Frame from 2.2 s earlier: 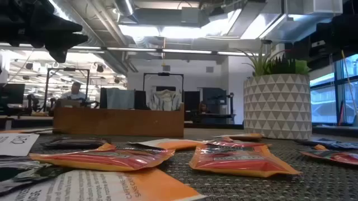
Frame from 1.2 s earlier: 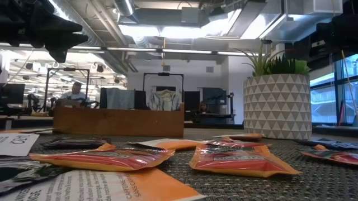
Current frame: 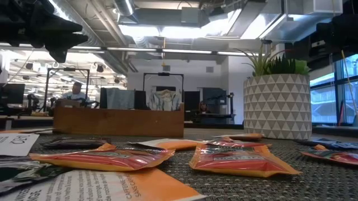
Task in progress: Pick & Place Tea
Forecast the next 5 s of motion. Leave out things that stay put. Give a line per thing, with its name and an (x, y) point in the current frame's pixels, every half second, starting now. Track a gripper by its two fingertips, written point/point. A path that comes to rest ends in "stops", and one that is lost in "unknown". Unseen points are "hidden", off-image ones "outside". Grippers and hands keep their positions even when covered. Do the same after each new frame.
orange peach tea packet: (235, 144) (235, 144) (235, 144) (235, 144) (235, 144) (235, 144) (235, 141) (236, 136) (236, 131) stops
robot's left gripper: (87, 37)/(81, 28) (87, 37)/(81, 28) (88, 38)/(83, 30) (89, 39)/(85, 30) (94, 27)/(89, 17) (133, 20)/(131, 14) (184, 41)/(184, 39) (210, 69)/(211, 67) (211, 92)/(212, 90) (210, 92)/(212, 90) (205, 102)/(211, 94)
robot's right gripper: (336, 20)/(320, 26) (336, 20)/(320, 27) (336, 20)/(320, 27) (323, 25)/(312, 31) outside (247, 34)/(245, 34) (241, 102)/(240, 102) (251, 132)/(249, 131) (259, 153)/(256, 152) (267, 158)/(264, 157) (267, 159)/(264, 157)

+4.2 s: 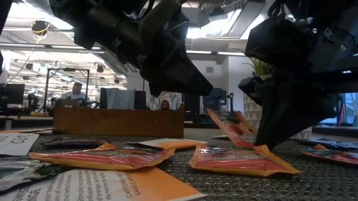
orange peach tea packet: (237, 129) (237, 129) (237, 129) (237, 128) (237, 128) (237, 128) (238, 128) (240, 123) (216, 93) (165, 62) (155, 63)
robot's left gripper: (211, 92)/(212, 90) (210, 96)/(212, 91) (205, 103)/(212, 93) (205, 102)/(213, 91) (207, 100)/(214, 89) (210, 96)/(216, 90) (227, 121)/(234, 114) (232, 106)/(232, 106) (212, 85)/(212, 85) (148, 48)/(148, 47) (152, 52)/(152, 52)
robot's right gripper: (266, 157)/(263, 156) (267, 158)/(264, 157) (267, 159)/(264, 157) (266, 158)/(263, 157) (265, 158)/(263, 157) (265, 158)/(263, 157) (266, 159)/(263, 157) (266, 159)/(264, 158) (285, 108)/(269, 107) (267, 85)/(254, 86) (249, 85)/(239, 86)

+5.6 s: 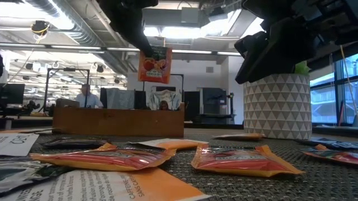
orange peach tea packet: (155, 65) (155, 74) (161, 92) (165, 108) (164, 112) stops
robot's left gripper: (151, 54)/(151, 54) (151, 60)/(151, 60) (162, 80)/(162, 80) (163, 97)/(163, 97) (163, 96)/(163, 96) (162, 66)/(162, 65) (163, 45)/(163, 42) (165, 38)/(163, 33) (172, 20)/(171, 13) outside outside
robot's right gripper: (247, 82)/(237, 83) (246, 82)/(237, 83) (246, 81)/(236, 83) (246, 81)/(236, 83) (246, 81)/(236, 83) (246, 82)/(237, 84) (246, 82)/(237, 83) (245, 80)/(235, 82) (243, 78)/(233, 79) (238, 71)/(229, 73) (233, 63)/(224, 66)

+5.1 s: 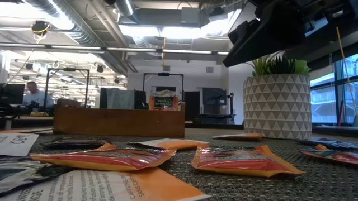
white and orange Tazo tea packet: (168, 144) (168, 144) (169, 144) (172, 143) (173, 143) (173, 141) (168, 118) (163, 94) (183, 58) (203, 23) (204, 13)
robot's left gripper: outside (162, 89)/(160, 88) (156, 144)/(155, 151) (155, 152)/(154, 160) (156, 151)/(155, 159) (157, 149)/(157, 158) (157, 148)/(156, 156) (159, 54)/(160, 46) outside outside outside
robot's right gripper: (233, 63)/(225, 66) (211, 53)/(209, 64) (189, 89)/(191, 98) (193, 127)/(198, 136) (191, 131)/(197, 143) (192, 131)/(198, 143) (194, 137)/(195, 137) (190, 92)/(190, 92) (240, 29)/(240, 29) (241, 1)/(241, 2) outside

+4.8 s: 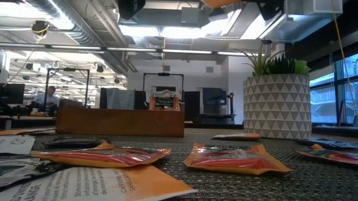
white and orange Tazo tea packet: (215, 1) (187, 30) (159, 59) (137, 82) (135, 91) (135, 99) (135, 100) (130, 110) stops
robot's left gripper: outside outside (144, 48)/(144, 48) (130, 76)/(130, 76) (128, 79)/(127, 79) (128, 89)/(128, 89) (129, 89)/(129, 89) (128, 89)/(129, 89) (142, 55)/(141, 52) (136, 66)/(133, 60) (78, 123)/(74, 124)
robot's right gripper: outside outside (260, 30)/(250, 37) (250, 65)/(245, 67) (252, 71)/(248, 73) (251, 69)/(246, 72) (254, 69)/(248, 72) (254, 68)/(249, 72) (250, 63)/(245, 68) (234, 39)/(227, 49) (188, 47)/(184, 57)

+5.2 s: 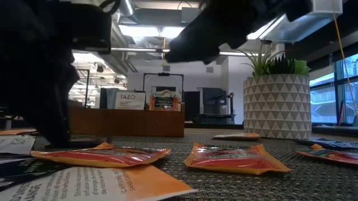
dark purple blackcurrant tea packet: (75, 143) (70, 143) (70, 143) (69, 143) (68, 142) (67, 141) (67, 139) (67, 136) (71, 128) (109, 112) (153, 99)
robot's left gripper: (68, 142)/(63, 145) (58, 151)/(51, 157) (53, 157)/(43, 166) (50, 158)/(39, 167) (52, 156)/(41, 165) (52, 156)/(42, 165) (52, 156)/(42, 165) (52, 156)/(42, 165) (44, 117)/(31, 120) (82, 53)/(76, 49) (110, 57)/(108, 52)
robot's right gripper: (167, 54)/(164, 64) (129, 89)/(137, 97) (105, 111)/(116, 121) (96, 128)/(109, 133) (99, 133)/(113, 140) (93, 130)/(107, 140) (88, 124)/(101, 136) (88, 124)/(93, 129) (90, 126)/(91, 127) (130, 91)/(130, 91) (173, 92)/(173, 92)

